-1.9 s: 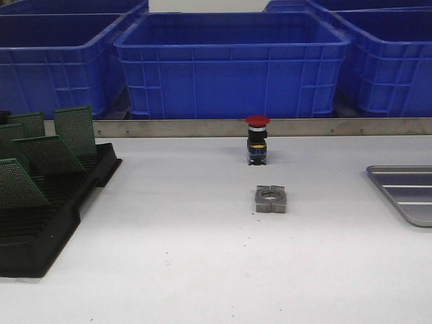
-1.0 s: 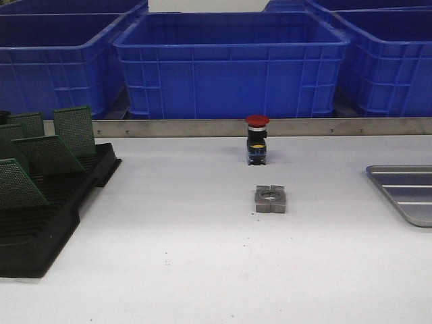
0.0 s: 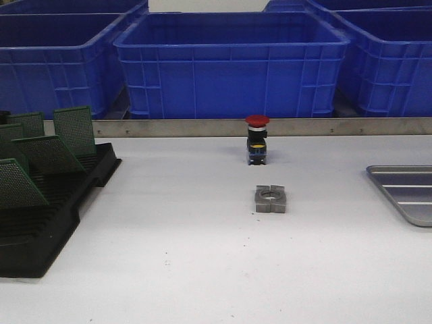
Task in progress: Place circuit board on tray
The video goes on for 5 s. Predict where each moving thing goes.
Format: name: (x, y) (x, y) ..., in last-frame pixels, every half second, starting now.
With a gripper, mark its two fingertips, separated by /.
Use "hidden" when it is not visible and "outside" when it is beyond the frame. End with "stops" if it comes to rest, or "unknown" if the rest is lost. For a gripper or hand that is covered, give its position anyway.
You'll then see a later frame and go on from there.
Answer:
green perforated circuit board: (12, 184) (12, 184) (12, 184) (18, 169) (58, 133) (161, 106) (175, 94) (190, 82) (192, 80) (190, 81) (265, 107)
robot's left gripper: outside outside (14, 160)/(3, 187) (17, 152)/(17, 153) (59, 109)/(59, 109) (159, 80)/(159, 80) (190, 52)/(190, 52) (190, 52)/(190, 52) (190, 52)/(190, 52) (190, 52)/(190, 52) (185, 44)/(191, 55)
robot's right gripper: outside outside outside outside outside outside outside (428, 71)/outside (248, 76)/(264, 72) (218, 93)/(220, 93) (273, 114)/(273, 114)

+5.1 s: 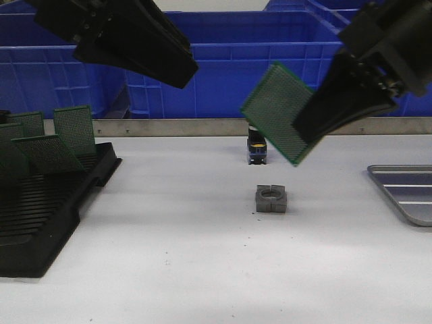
green perforated circuit board: (284, 113) (357, 152) (429, 190) stops
green perforated circuit board: (49, 155) (49, 155) (49, 155) (49, 153) (49, 151) (55, 127) (120, 98) (202, 79) (242, 90) (290, 105) (361, 122)
robot's left gripper: (184, 42)/(190, 54) (183, 41)/(191, 52) (111, 61)/(112, 79) (32, 119)/(24, 145) (47, 140)/(47, 150) (39, 109)/(39, 110) (152, 66)/(152, 66) (194, 52)/(194, 52) (195, 50)/(196, 51) (194, 41)/(196, 58) (191, 38)/(196, 56)
robot's right gripper: (310, 118)/(311, 119) outside outside outside outside outside (410, 52)/outside (296, 73)/(297, 53) (241, 93)/(242, 92) (247, 104)/(247, 104) (388, 133)/(388, 133)

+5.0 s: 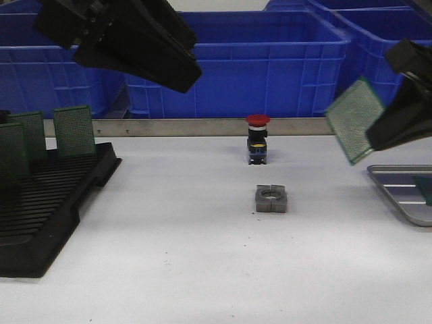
green perforated circuit board: (360, 121) (396, 162) (418, 190) stops
robot's left gripper: (191, 38)/(196, 56) (191, 38)/(196, 56) (187, 25)/(194, 43) outside outside outside outside stops
robot's right gripper: (380, 132)/(380, 132) outside (429, 164)/outside outside outside outside outside outside stops

